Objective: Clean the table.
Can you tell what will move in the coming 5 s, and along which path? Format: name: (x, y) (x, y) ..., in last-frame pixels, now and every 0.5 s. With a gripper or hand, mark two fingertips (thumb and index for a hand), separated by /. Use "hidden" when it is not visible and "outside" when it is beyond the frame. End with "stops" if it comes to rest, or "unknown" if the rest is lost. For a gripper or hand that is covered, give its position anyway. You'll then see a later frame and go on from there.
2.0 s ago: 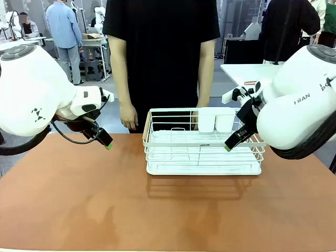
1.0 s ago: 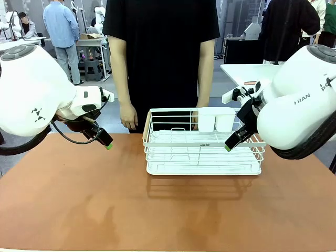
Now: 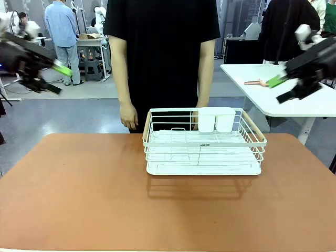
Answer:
pink lint roller: (258, 83) (258, 83) (258, 83) (258, 83) (258, 83) (258, 83) (258, 83) (266, 70) (217, 69) (169, 68) (209, 74)
hand on the left: (138, 125)/(135, 130) (138, 125)/(135, 130) (138, 125)/(135, 130) (139, 125)/(136, 130) (144, 127)/(141, 132) (171, 128)/(166, 133) (187, 125)/(183, 130) (180, 121)/(176, 125) (172, 94)/(170, 99) (163, 67)/(164, 73) (150, 92)/(150, 98)
hand on the right: (193, 124)/(195, 130) (193, 124)/(195, 130) (193, 124)/(195, 130) (194, 124)/(196, 130) (201, 119)/(204, 125) (236, 93)/(242, 96) (247, 81)/(254, 81) (261, 69)/(259, 73) (218, 64)/(219, 68) (176, 59)/(180, 63) (213, 67)/(214, 73)
robot's left gripper: (67, 75)/(60, 93) outside outside stops
robot's right gripper: (280, 101)/(273, 84) outside outside stops

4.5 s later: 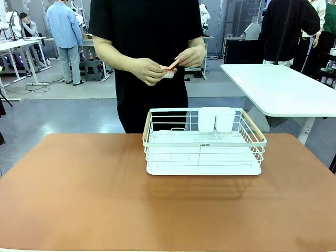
pink lint roller: (169, 68) (209, 74) (250, 79) (255, 82) (261, 86) (255, 86) (251, 85) (250, 86) stops
hand on the left: (163, 67)/(164, 73) (150, 92)/(150, 98) (136, 118)/(136, 124) (136, 117)/(135, 123) (135, 117)/(134, 121) (132, 118)/(131, 123) (130, 119)/(129, 124) stops
hand on the right: (176, 59)/(180, 63) (213, 67)/(214, 73) (250, 75)/(249, 82) (255, 77)/(253, 85) (261, 79)/(257, 88) (255, 80)/(252, 89) (251, 79)/(247, 88) (250, 80)/(246, 89) (249, 80)/(246, 90) stops
robot's right gripper: outside outside outside outside outside (334, 92)/(327, 60) (292, 90)/(285, 59) (277, 95)/(268, 66) (270, 97)/(263, 68) (261, 93)/(256, 75) (257, 86)/(256, 82)

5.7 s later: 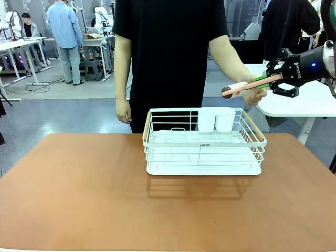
white wire dish rack: (204, 142) (204, 142) (204, 142) (204, 142) (184, 129) (164, 115) (144, 102) (142, 100) (140, 97) (139, 95) (146, 94)
pink lint roller: (249, 87) (249, 87) (249, 87) (249, 87) (249, 87) (249, 87) (249, 87) (244, 101) (240, 116) (235, 131) (235, 132)
hand on the left: (131, 120)/(130, 124) (136, 120)/(134, 126) (141, 120)/(139, 128) (146, 120)/(144, 131) (134, 108)/(132, 120) (121, 96)/(121, 109) (109, 84)/(109, 99) (108, 84)/(108, 97) (107, 83)/(106, 96) (106, 83)/(104, 95) (115, 80)/(112, 93)
hand on the right: (252, 88)/(257, 95) (249, 97)/(255, 105) (246, 106)/(254, 115) (244, 115)/(252, 125) (226, 108)/(234, 120) (209, 100)/(215, 115) (192, 93)/(197, 109) (188, 92)/(193, 107) (183, 91)/(188, 105) (179, 90)/(184, 102) (188, 90)/(192, 103)
robot's right gripper: (258, 87)/(256, 81) (258, 87)/(256, 81) (258, 87)/(256, 81) (258, 87)/(256, 81) (258, 87)/(256, 81) (258, 87)/(256, 81) (258, 87)/(256, 81) (262, 85)/(259, 80) (252, 94)/(247, 91) (243, 124)/(239, 122) (244, 126)/(240, 123)

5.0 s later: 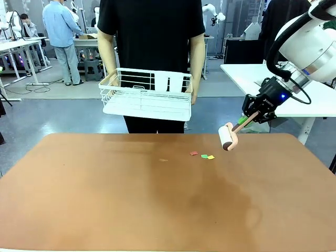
white wire dish rack: (146, 94) (149, 95) (151, 96) (150, 96) (149, 97) (149, 96) (149, 96) (151, 97) (152, 97) (153, 98) (159, 98)
pink lint roller: (235, 132) (230, 144) (231, 149) (208, 150) (171, 153) (170, 146) (177, 137) (210, 119) (274, 121) (292, 120) (292, 120)
green paper scrap: (204, 156) (204, 156) (204, 156) hidden (153, 152) hidden hidden hidden hidden hidden hidden
yellow paper scrap: (211, 157) (211, 157) (211, 157) (197, 151) (164, 154) (162, 147) (169, 137) (200, 120) (267, 125) (284, 125) (284, 125)
hand on the left: (115, 80)/(112, 93) (120, 82)/(116, 93) (121, 83)/(118, 94) (121, 83)/(117, 95) (120, 84)/(116, 95) (119, 84)/(116, 96) (119, 84)/(116, 96) (119, 85)/(116, 96) (119, 85)/(117, 96) (120, 85)/(118, 97) (124, 85)/(122, 97)
hand on the right: (188, 90)/(192, 103) (190, 91)/(195, 103) (192, 92)/(197, 104) (191, 93)/(196, 105) (190, 93)/(195, 105) (190, 93)/(195, 105) (190, 93)/(195, 104) (191, 93)/(196, 104) (191, 94)/(197, 104) (192, 94)/(199, 104) (197, 94)/(204, 104)
robot's right gripper: (244, 126)/(240, 123) (239, 137)/(236, 135) (239, 143)/(236, 140) (224, 145)/(221, 142) (172, 149)/(169, 146) (179, 149)/(176, 145) (186, 132)/(182, 129) (217, 112)/(212, 109) (293, 110)/(287, 110) (300, 110)/(293, 110) (300, 110)/(293, 110)

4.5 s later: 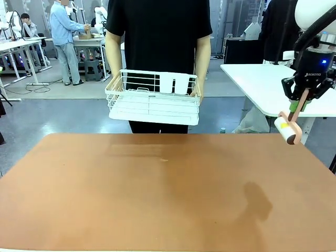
white wire dish rack: (153, 98) (159, 98) (164, 98) (164, 108) (162, 120) (162, 138) (162, 143) stops
pink lint roller: (292, 120) (292, 120) (292, 120) (292, 120) (292, 120) (292, 120) (292, 120) (292, 120) (288, 119) (277, 117) (267, 114)
hand on the left: (120, 85)/(118, 97) (124, 85)/(122, 97) (128, 85)/(127, 97) (123, 93)/(121, 106) (115, 103)/(112, 117) (109, 119)/(105, 132) (112, 121)/(108, 130) (125, 118)/(123, 124) (137, 117)/(138, 123) (139, 119)/(138, 125) (140, 121)/(139, 128)
hand on the right: (192, 94)/(199, 104) (197, 94)/(204, 104) (203, 94)/(209, 104) (206, 98)/(212, 110) (208, 104)/(215, 119) (214, 118)/(220, 130) (215, 120)/(219, 130) (213, 117)/(216, 124) (212, 117)/(214, 123) (204, 117)/(206, 123) (196, 117)/(198, 123)
robot's right gripper: (300, 110)/(293, 110) (300, 110)/(293, 110) (300, 110)/(293, 110) (300, 110)/(293, 110) (300, 110)/(293, 110) (299, 110)/(293, 110) (299, 110)/(293, 110) (299, 110)/(293, 110) (299, 110)/(293, 110) (290, 108)/(283, 106) (268, 109)/(265, 106)

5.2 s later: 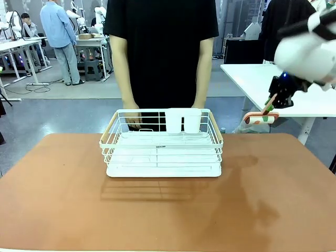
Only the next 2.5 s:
pink lint roller: (263, 113) (266, 135) (265, 141) (264, 143) (264, 152) (264, 154)
red paper scrap: (257, 122) (260, 143) (258, 147) (258, 149) hidden hidden
green paper scrap: (265, 119) (269, 140) (267, 145) (267, 147) stops
hand on the left: (141, 122)/(139, 129) (132, 123)/(130, 130) stops
robot's right gripper: (269, 109)/(267, 105) (271, 136)/(270, 132) (269, 140)/(268, 135) (270, 142)/(268, 132) (287, 143)/(276, 125) (302, 131)/(287, 116)

